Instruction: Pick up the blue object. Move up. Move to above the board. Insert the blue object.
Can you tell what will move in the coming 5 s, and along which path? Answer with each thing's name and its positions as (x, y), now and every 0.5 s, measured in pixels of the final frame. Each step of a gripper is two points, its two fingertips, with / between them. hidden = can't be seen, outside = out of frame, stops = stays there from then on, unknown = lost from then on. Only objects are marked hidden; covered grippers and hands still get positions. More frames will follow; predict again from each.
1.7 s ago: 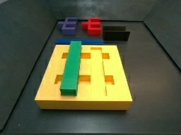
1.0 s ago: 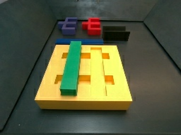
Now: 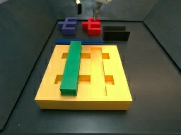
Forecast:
long blue bar: (79, 43) (79, 43) (79, 43) (79, 43) (79, 43) (79, 43) (79, 42) (80, 42) (80, 41) (81, 35) (81, 28)
robot gripper: (79, 14)/(95, 20) (81, 18)/(92, 26) (82, 21)/(88, 31) (80, 26)/(81, 36) (78, 31)/(77, 43) (78, 37)/(77, 48) (77, 43)/(77, 47) (77, 42)/(77, 46) (78, 41)/(77, 46) (79, 35)/(78, 39) (80, 28)/(80, 32)

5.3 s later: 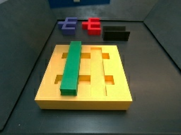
long blue bar: (79, 1) hidden hidden hidden hidden hidden (83, 2) (88, 22) (94, 41) (99, 61) (99, 64)
robot gripper: (77, 0)/(77, 2) outside outside outside outside outside outside outside outside (91, 60)/(108, 60) (91, 63)/(108, 64)

